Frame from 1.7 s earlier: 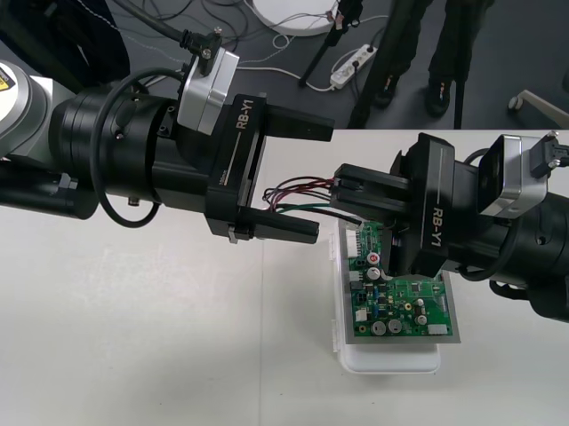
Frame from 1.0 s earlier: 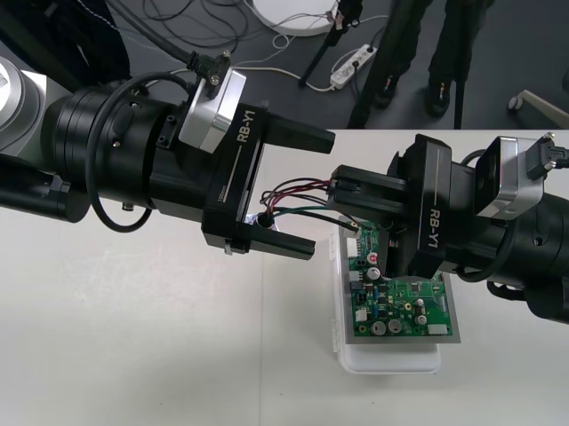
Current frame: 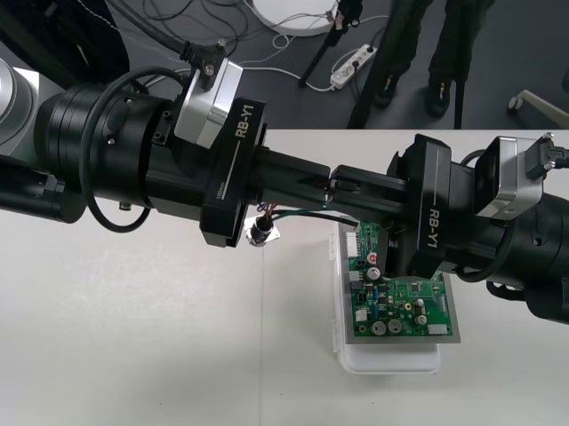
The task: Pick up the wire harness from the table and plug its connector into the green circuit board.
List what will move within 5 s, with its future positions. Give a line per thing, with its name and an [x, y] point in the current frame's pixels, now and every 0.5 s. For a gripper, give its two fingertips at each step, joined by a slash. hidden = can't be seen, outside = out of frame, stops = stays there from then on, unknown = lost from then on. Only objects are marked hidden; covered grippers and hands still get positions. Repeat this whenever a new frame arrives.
wire harness: [300, 208] [301, 207] [303, 207] [294, 198] [278, 194] [245, 219] [238, 254] [245, 278] [265, 290] [273, 299] [289, 299]
robot's left gripper: [319, 204]/[321, 194] [319, 196]/[319, 194] [319, 197]/[319, 194] [317, 194]/[318, 191] [285, 173]/[285, 171] [236, 201]/[237, 200] [224, 245]/[225, 243] [231, 272]/[232, 270] [260, 287]/[260, 285] [271, 298]/[271, 297] [290, 297]/[290, 295]
robot's right gripper: [330, 188]/[332, 176] [329, 189]/[331, 177] [323, 221]/[335, 148] [321, 235]/[337, 135] [325, 229]/[342, 133] [363, 202]/[373, 122] [426, 220]/[433, 142] [466, 282]/[469, 213] [512, 304]/[505, 238] [506, 316]/[494, 254] [499, 306]/[487, 247]

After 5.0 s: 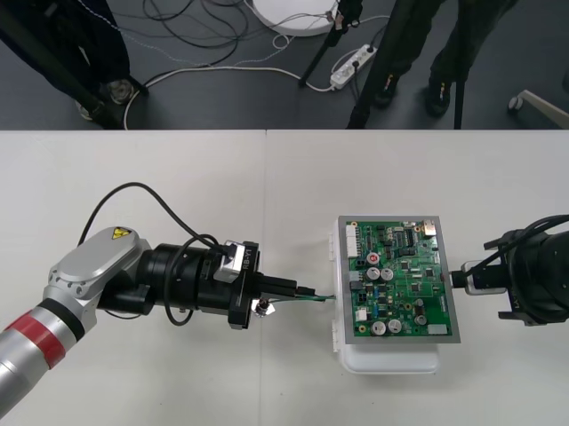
wire harness: [289, 299] [290, 296] [291, 296] [293, 296] [295, 296] [297, 296] [298, 296] [299, 296] stops
robot's left gripper: [290, 297]/[290, 295] [302, 293]/[302, 291] [312, 292]/[312, 291] [318, 293]/[318, 291] [320, 293]/[320, 291] [325, 293]/[325, 292] [326, 293]/[326, 292] [328, 293]/[328, 291] [330, 292]/[329, 290] [330, 292]/[330, 290] [335, 291]/[335, 290]
robot's right gripper: [499, 306]/[487, 247] [485, 297]/[474, 241] [464, 298]/[456, 243] [456, 300]/[449, 245] [457, 305]/[449, 250] [454, 311]/[446, 256] [451, 310]/[443, 255] stops

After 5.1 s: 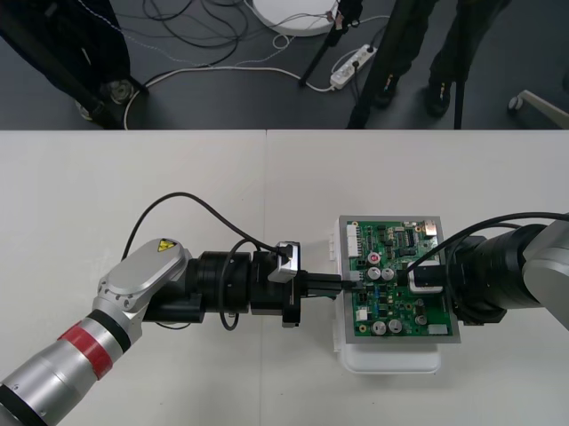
robot's left gripper: [336, 291]/[336, 290] [336, 291]/[336, 289] [338, 304]/[336, 267] [327, 309]/[323, 251] [280, 318]/[280, 259] [199, 330]/[206, 270] [124, 364]/[141, 292] [80, 357]/[107, 279] [72, 321]/[103, 244] [55, 317]/[91, 238] [55, 317]/[91, 239]
robot's right gripper: [448, 308]/[440, 253] [448, 308]/[440, 253] [457, 310]/[449, 255] [499, 312]/[497, 256] [532, 300]/[539, 242] [522, 274]/[526, 212] [560, 289]/[548, 215] outside outside outside outside

